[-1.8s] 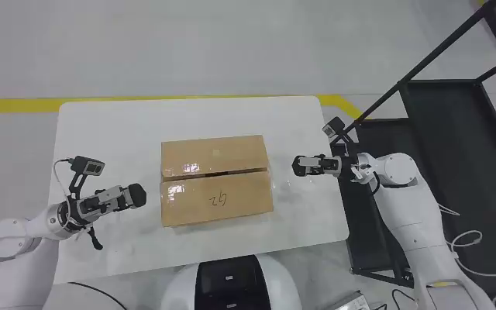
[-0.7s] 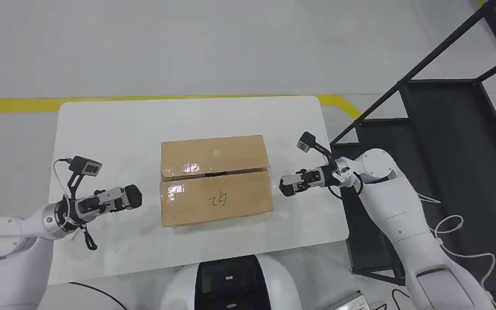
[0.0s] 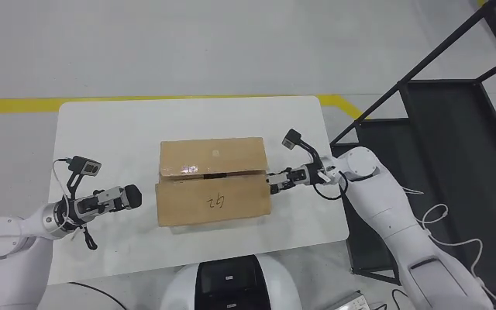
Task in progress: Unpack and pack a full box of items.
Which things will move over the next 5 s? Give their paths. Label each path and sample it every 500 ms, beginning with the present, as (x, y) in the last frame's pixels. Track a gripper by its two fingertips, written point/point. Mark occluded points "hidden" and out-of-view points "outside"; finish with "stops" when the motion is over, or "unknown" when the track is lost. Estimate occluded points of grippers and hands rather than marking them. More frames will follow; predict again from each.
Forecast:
robot's right gripper: (269, 180)/(265, 185) (276, 209)/(263, 212) (258, 259)/(258, 244) (251, 266)/(257, 236) (243, 258)/(255, 226) (258, 262)/(253, 238) (259, 179)/(252, 188) (254, 155)/(251, 174) (256, 118)/(242, 138) (236, 88)/(239, 105) (224, 102)/(242, 111)

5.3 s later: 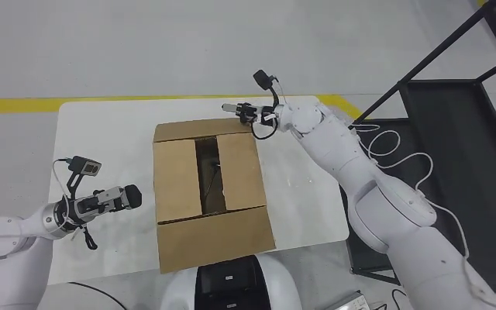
robot's left gripper: (144, 193)/(118, 191) (144, 193)/(118, 191) (124, 185)/(109, 189) (124, 185)/(109, 189) (125, 181)/(113, 184) (126, 182)/(114, 185) (109, 167)/(71, 177) (111, 164)/(74, 169) (127, 173)/(114, 158) (146, 174)/(141, 158) (128, 165)/(111, 160)
robot's right gripper: (222, 106)/(242, 115) (214, 135)/(223, 137) (203, 180)/(220, 176) (202, 184)/(220, 180) (189, 190)/(209, 185) (174, 208)/(195, 203) (139, 229)/(154, 208) (120, 229)/(142, 210) (139, 210)/(148, 189) (208, 218)/(200, 184) (228, 184)/(231, 171)

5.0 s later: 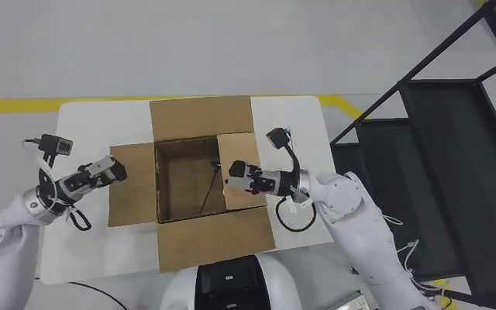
robot's left gripper: (128, 165)/(111, 160) (191, 164)/(196, 166) (215, 150)/(232, 144) (232, 147)/(241, 138) (265, 159)/(276, 151) (251, 151)/(261, 148) (172, 160)/(166, 158) (148, 163)/(129, 159) stops
robot's right gripper: (228, 184)/(231, 171) (268, 174)/(267, 167) (265, 184)/(264, 175) (248, 202)/(250, 187) (250, 223)/(251, 198) (265, 182)/(280, 181) (254, 169)/(272, 178) (249, 165)/(269, 168) (203, 183)/(242, 166) (193, 181)/(234, 164) (193, 181)/(234, 164)

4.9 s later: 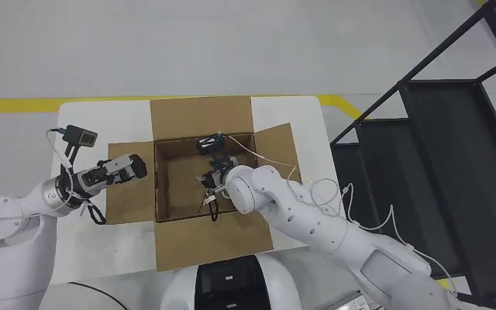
white tape roll: (229, 191) (229, 191) (229, 191) (229, 191) (229, 191) (229, 191) (229, 191) (229, 191) (227, 191) (228, 182) (229, 175)
robot's right gripper: (193, 181)/(234, 164) (193, 181)/(234, 164) (193, 181)/(234, 164) (193, 181)/(234, 164) (210, 187)/(247, 170) (223, 191)/(242, 179) (228, 190)/(242, 181) (226, 193)/(238, 184) (230, 190)/(230, 190) (231, 180)/(231, 180) (231, 171)/(232, 170)

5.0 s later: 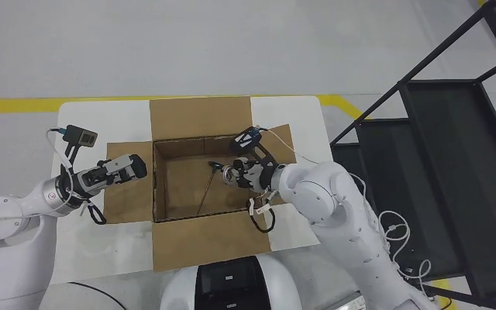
white tape roll: (229, 175) (229, 176) (237, 174) (288, 160) (335, 137) (324, 145) (319, 151) (315, 155) hidden hidden (314, 156)
robot's right gripper: (231, 171)/(232, 170) (230, 172)/(231, 172) (230, 172)/(231, 172) (304, 153)/(305, 152) (335, 136)/(335, 136) (328, 147)/(329, 147) (322, 152)/(322, 152) (311, 148)/(328, 153) (318, 131)/(350, 143) (263, 171)/(302, 148) (218, 175)/(258, 158)

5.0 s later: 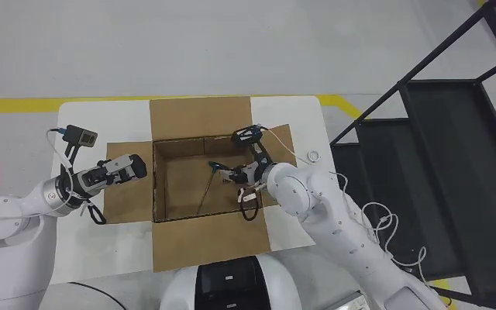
small dark metal part: (227, 176) (227, 176) hidden hidden hidden hidden (220, 179) (216, 181) (226, 177) (272, 174) (308, 172)
robot's right gripper: (218, 175)/(258, 158) (213, 175)/(254, 162) (213, 175)/(254, 162) (201, 177)/(239, 158) (203, 181)/(238, 165) (213, 179)/(229, 172) (221, 178)/(222, 178) (214, 177)/(215, 176) (223, 175)/(223, 175) (261, 170)/(261, 169) (317, 172)/(317, 172)

